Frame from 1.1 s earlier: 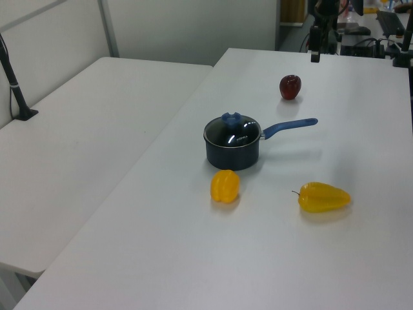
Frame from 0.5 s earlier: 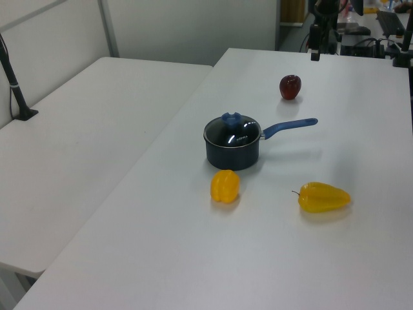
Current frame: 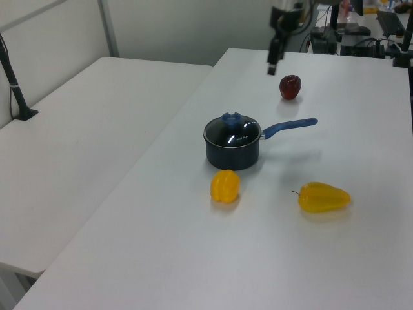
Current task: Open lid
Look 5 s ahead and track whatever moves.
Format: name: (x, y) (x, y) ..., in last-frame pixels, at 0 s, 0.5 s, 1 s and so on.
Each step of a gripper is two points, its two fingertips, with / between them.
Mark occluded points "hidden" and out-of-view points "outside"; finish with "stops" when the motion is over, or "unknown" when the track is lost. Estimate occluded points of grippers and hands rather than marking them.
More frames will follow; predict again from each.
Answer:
glass lid with blue knob: (232, 130) (232, 130) (232, 130) (232, 131) (232, 132) (234, 126) (254, 104) (277, 102) (287, 121) (288, 127) (288, 127)
gripper: (281, 59)/(273, 73) (244, 82)/(241, 97) (230, 105)/(227, 121) (229, 109)/(227, 123) (228, 115)/(227, 126) (229, 109)/(228, 119) (249, 77)/(246, 86) (277, 83)/(272, 92) (286, 108)/(281, 116) (288, 106)/(281, 119) (290, 80)/(283, 92)

